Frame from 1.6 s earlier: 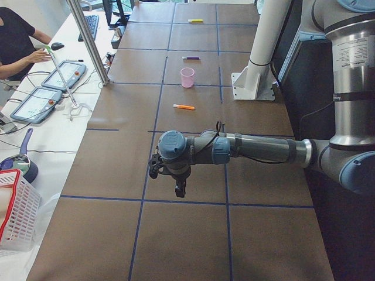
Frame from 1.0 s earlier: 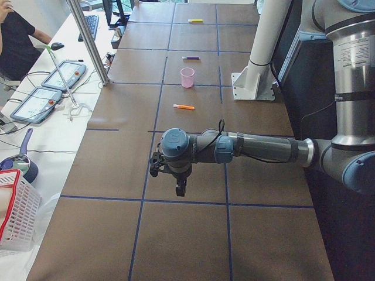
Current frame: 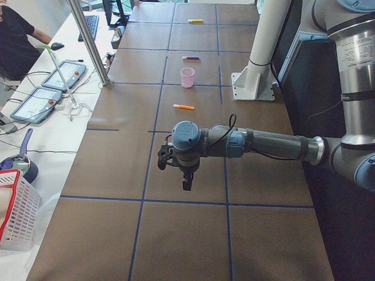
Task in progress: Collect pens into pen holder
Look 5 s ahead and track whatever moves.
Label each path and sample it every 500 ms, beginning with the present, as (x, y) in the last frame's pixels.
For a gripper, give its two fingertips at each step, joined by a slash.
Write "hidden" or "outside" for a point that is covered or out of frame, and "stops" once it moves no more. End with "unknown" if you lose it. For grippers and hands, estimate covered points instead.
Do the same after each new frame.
green pen: (180, 148) (180, 148) (180, 148) (180, 148) (180, 148) (180, 148) (180, 148) (180, 148) (180, 146) (176, 129) (173, 111)
robot's left gripper: (189, 187)/(192, 166) (190, 179)/(194, 159) (189, 165)/(195, 147) (188, 156)/(194, 141) (179, 154)/(185, 141) (178, 152)/(183, 142) (180, 150)/(184, 142) (180, 150)/(183, 144) (179, 150)/(182, 145) (180, 150)/(181, 148) (177, 134)/(178, 132)

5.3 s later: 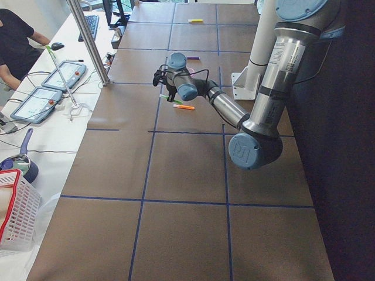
green pen: (171, 99) (182, 76) (188, 60) (182, 62) (182, 68) (187, 77) hidden hidden hidden hidden hidden
robot's left gripper: (172, 101)/(173, 99) (181, 70)/(182, 68) (189, 63)/(189, 61) (180, 63)/(181, 61) (180, 67)/(181, 65) (181, 69)/(183, 63) (181, 64)/(186, 52) (175, 81)/(179, 69) (169, 98)/(172, 88) (172, 106)/(176, 97) (174, 108)/(178, 100)
robot's right gripper: (195, 4)/(194, 1) (196, 4)/(194, 1) (195, 4)/(193, 0) (195, 4)/(193, 0) (195, 4)/(193, 1) (195, 4)/(193, 1) (194, 10)/(192, 6) (191, 18)/(190, 13) (192, 19)/(192, 14) (193, 21)/(192, 16) (194, 23)/(193, 18)

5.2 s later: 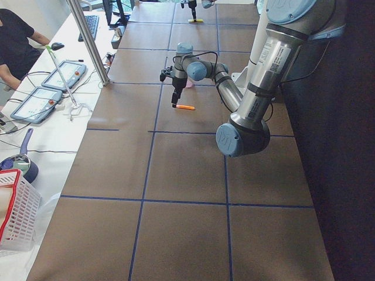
yellow pen: (196, 20) (196, 20) (195, 20) (194, 20) (190, 19) (185, 29) (181, 39) hidden hidden hidden hidden
robot's right gripper: (194, 24)/(194, 19) (195, 24)/(194, 22) (194, 24)/(194, 23) (193, 23)/(193, 22) (188, 21)/(188, 20) (183, 29)/(182, 29) (180, 44)/(180, 43) (185, 58)/(185, 57) (187, 63)/(187, 62) (186, 63)/(186, 62) (187, 60)/(187, 56)

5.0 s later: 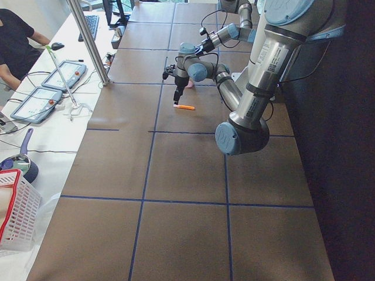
orange pen: (184, 107) (184, 107) (184, 107) (184, 107) (184, 107) (184, 106) (183, 100) (184, 86) (186, 64) (184, 60) (183, 65)
robot's left gripper: (176, 105)/(181, 96) (179, 108)/(182, 98) (181, 109)/(183, 100) (180, 109)/(182, 102) (181, 110)/(182, 104) (182, 110)/(183, 106) (182, 107)/(182, 106) (182, 85)/(183, 83) (182, 61)/(182, 59) (183, 58)/(184, 56) (179, 67)/(180, 65)
robot's right gripper: (187, 60)/(187, 56) (192, 52)/(192, 49) (192, 46)/(193, 43) (192, 39)/(192, 34) (193, 37)/(193, 31) (193, 36)/(193, 30) (193, 33)/(193, 28) (192, 30)/(192, 25) stops

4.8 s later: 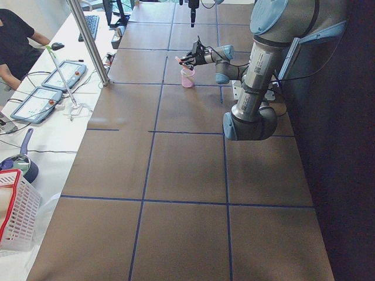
orange pen: (183, 63) (185, 69) (186, 74) (187, 78) stops
robot's left gripper: (180, 64)/(180, 62) (180, 69)/(180, 67) (182, 70)/(183, 66) (186, 63)/(189, 51) (181, 71)/(186, 59) (181, 81)/(185, 70) (182, 82)/(185, 71) (182, 83)/(185, 72) (182, 90)/(185, 79) (183, 92)/(185, 82) (183, 93)/(186, 83)
robot's right gripper: (192, 28)/(192, 23) (192, 29)/(191, 24) (192, 30)/(191, 24) (190, 32)/(191, 26) (188, 43)/(189, 37) (185, 56)/(187, 49) (186, 59)/(187, 52) (188, 61)/(189, 55) (189, 62)/(190, 56) (189, 62)/(190, 57) (190, 60)/(190, 59)

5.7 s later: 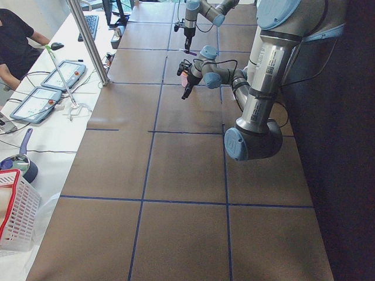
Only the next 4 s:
purple pen: (188, 52) (189, 53) (188, 54) (187, 56) (186, 58) (186, 60) (186, 61) hidden hidden
robot's left gripper: (183, 99)/(186, 89) (179, 107)/(184, 98) (176, 116)/(181, 106) (176, 117)/(181, 108) stops
robot's right gripper: (187, 54)/(187, 53) (188, 54)/(189, 53) (187, 57)/(187, 56) (185, 56)/(186, 55) (185, 59)/(186, 58) (185, 62)/(185, 60) (185, 63)/(185, 62) (185, 62)/(186, 58) (187, 51)/(188, 45)

